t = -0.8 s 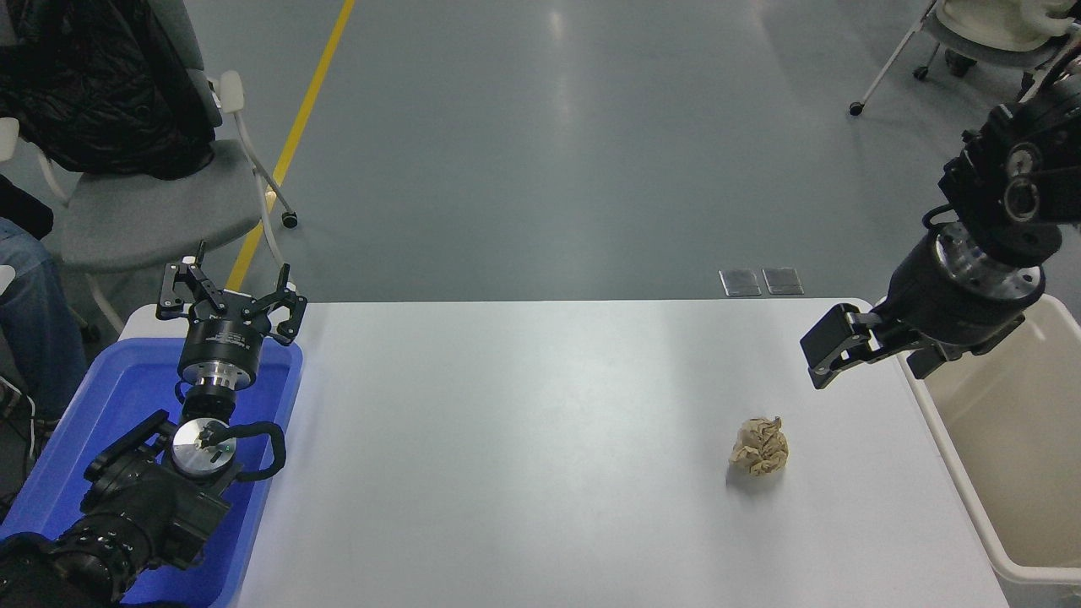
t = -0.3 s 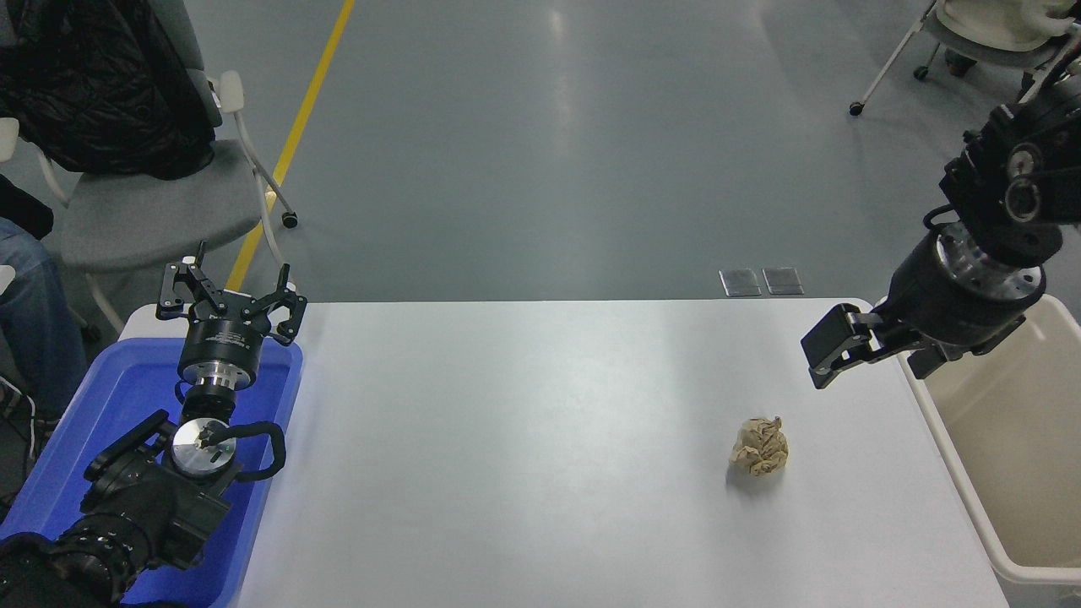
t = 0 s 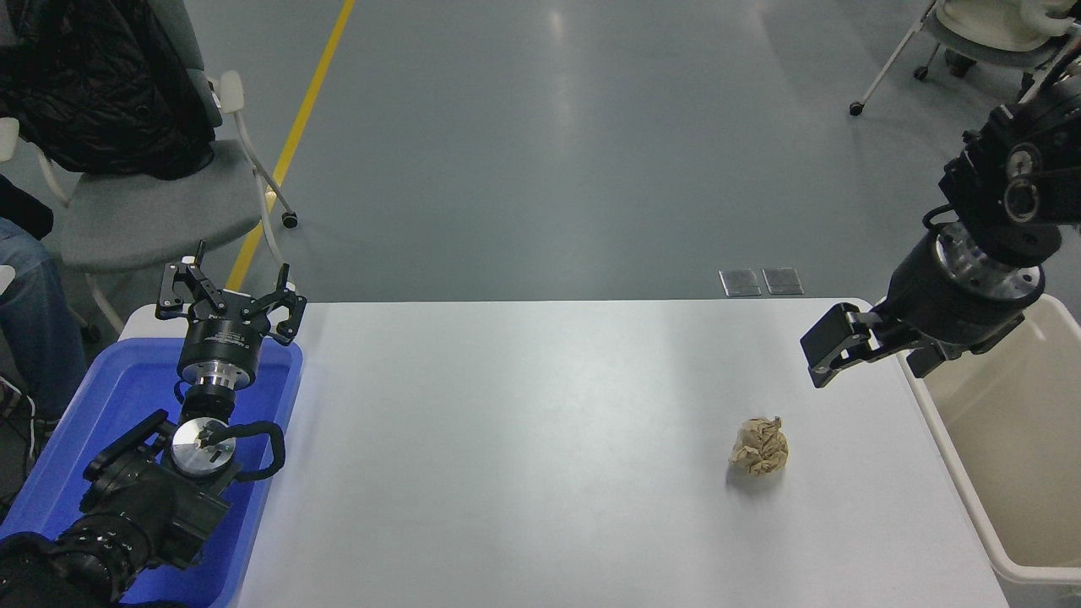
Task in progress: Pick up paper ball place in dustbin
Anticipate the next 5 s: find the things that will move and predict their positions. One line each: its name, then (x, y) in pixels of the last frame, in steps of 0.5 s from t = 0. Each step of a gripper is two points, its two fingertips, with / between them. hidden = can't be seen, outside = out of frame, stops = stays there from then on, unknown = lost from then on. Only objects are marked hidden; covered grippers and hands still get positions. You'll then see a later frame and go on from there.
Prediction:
crumpled brown paper ball: (760, 448) (760, 448) (760, 448) (760, 448) (761, 449) (763, 455) (765, 463) (770, 467) (778, 466) (789, 458) (810, 424)
robot's right gripper: (819, 373)/(910, 365) (785, 350)/(868, 341) (738, 362)/(807, 356) (705, 401)/(768, 397) (701, 425)/(761, 415) (711, 430)/(769, 416) (723, 434)/(781, 417) (744, 451)/(802, 433) (758, 457)/(791, 447) (780, 452)/(789, 448) (792, 418)/(809, 413)

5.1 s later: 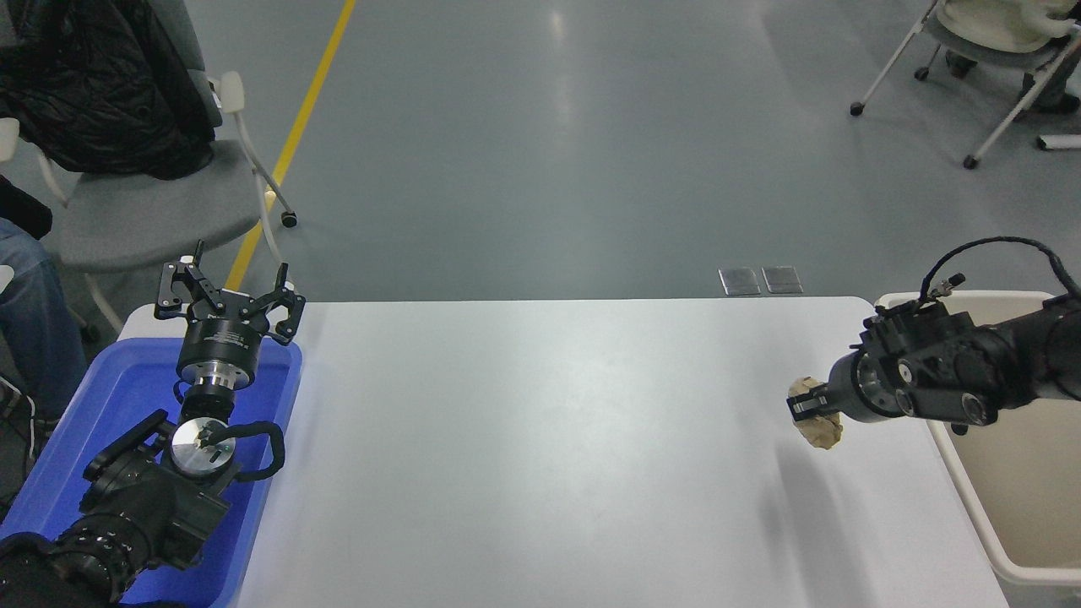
crumpled brown paper ball: (816, 414) (853, 365) (909, 298) (981, 217) (1059, 146) hidden (1064, 378) (1040, 415) (987, 454) hidden hidden
robot's right gripper: (800, 408)/(817, 403) (836, 352)/(855, 347) (887, 289)/(909, 282) (967, 173)/(990, 169) (1071, 85)/outside outside outside (1068, 417)/(1069, 440) (1060, 406)/(1060, 472) (1054, 369)/(1052, 434) (964, 269)/(946, 331)

